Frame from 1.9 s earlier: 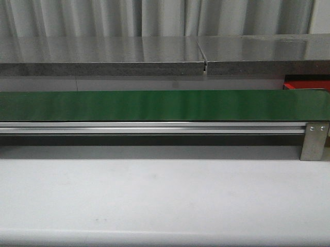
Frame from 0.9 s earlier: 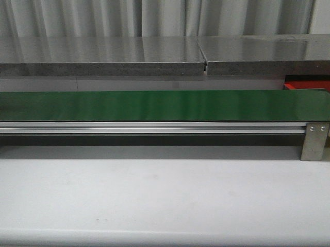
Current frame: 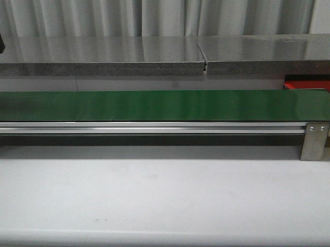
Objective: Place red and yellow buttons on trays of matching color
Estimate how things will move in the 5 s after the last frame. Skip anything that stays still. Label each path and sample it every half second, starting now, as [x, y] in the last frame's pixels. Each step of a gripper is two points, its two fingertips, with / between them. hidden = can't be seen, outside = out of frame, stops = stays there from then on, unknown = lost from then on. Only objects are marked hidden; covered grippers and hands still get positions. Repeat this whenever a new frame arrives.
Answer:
yellow push button: hidden [0, 95] [2, 87] [8, 86] [18, 86] [27, 86] [37, 86] [47, 86] [58, 86] [70, 85] [80, 85]

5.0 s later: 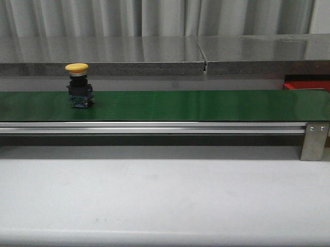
yellow push button: [80, 85] [91, 85] [102, 85] [113, 85] [124, 85] [135, 85] [146, 85] [157, 85] [169, 85] [180, 85] [192, 85]
red push button: hidden hidden hidden hidden hidden [0, 99] [2, 90] [8, 89] [18, 88] [29, 88] [41, 88]
robot's right gripper: outside outside outside outside outside outside outside outside outside [257, 28]/[287, 30] [202, 56]/[228, 53]

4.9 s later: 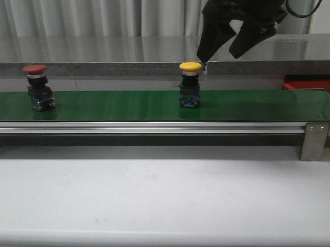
yellow push button: [190, 85] [201, 85] [213, 85] [226, 81] hidden hidden hidden hidden hidden hidden hidden
red push button: [39, 88] [50, 88] [62, 88] [74, 88] [85, 88] [97, 88] [111, 88] [122, 88] [132, 88] [143, 88] [153, 88]
robot's right gripper: [205, 53]/[231, 50] [198, 69]/[222, 66] [198, 68]/[221, 63] [209, 79]/[221, 75] [276, 8]/[291, 7] outside outside outside outside outside outside

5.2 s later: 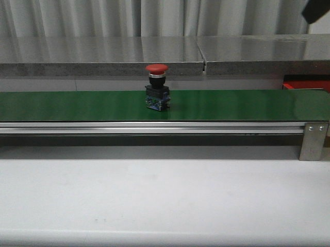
red push button: [157, 88] [168, 87] [182, 87] [194, 87] [231, 68] [308, 20] [323, 46] [321, 70] [320, 80] [321, 86] [320, 90]
robot's right gripper: [312, 7]/outside [201, 40]/[226, 38] [179, 71]/[202, 67] [179, 84]/[200, 78] [196, 70]/[208, 66] outside [324, 42]/outside [316, 56]/outside [317, 70]/outside [316, 77]/[329, 76] [314, 79]/outside

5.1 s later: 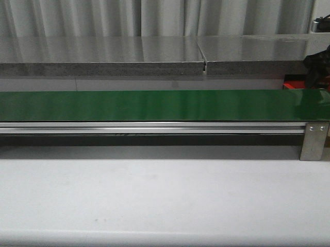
robot's right gripper: [312, 79]/outside [314, 58]/outside outside outside outside outside stops

